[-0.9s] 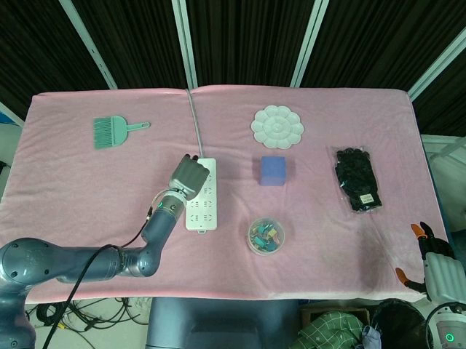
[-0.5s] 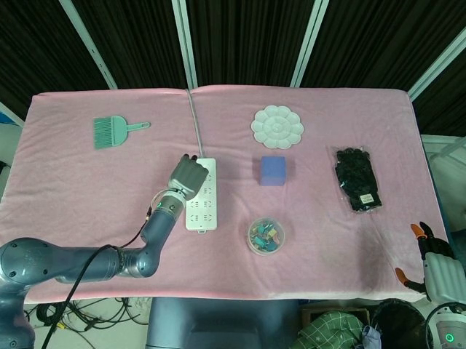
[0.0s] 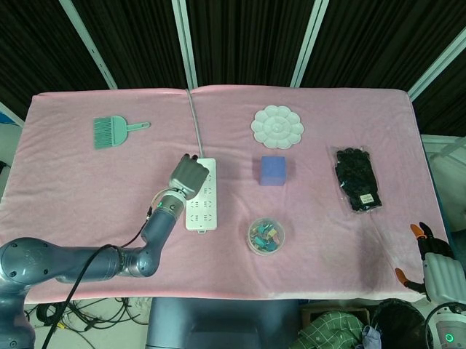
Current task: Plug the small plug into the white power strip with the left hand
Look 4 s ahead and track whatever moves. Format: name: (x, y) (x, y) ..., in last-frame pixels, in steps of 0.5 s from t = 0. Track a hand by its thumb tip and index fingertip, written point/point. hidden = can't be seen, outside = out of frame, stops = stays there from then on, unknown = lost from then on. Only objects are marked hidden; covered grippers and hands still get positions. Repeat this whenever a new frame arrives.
left robot hand: (194, 187)/(202, 175) (194, 187)/(202, 175) (196, 188)/(204, 176) (199, 189)/(208, 178) (200, 190)/(209, 179) (199, 190)/(208, 179) (201, 191)/(215, 166) (173, 189)/(190, 156) (86, 227)/(92, 182)

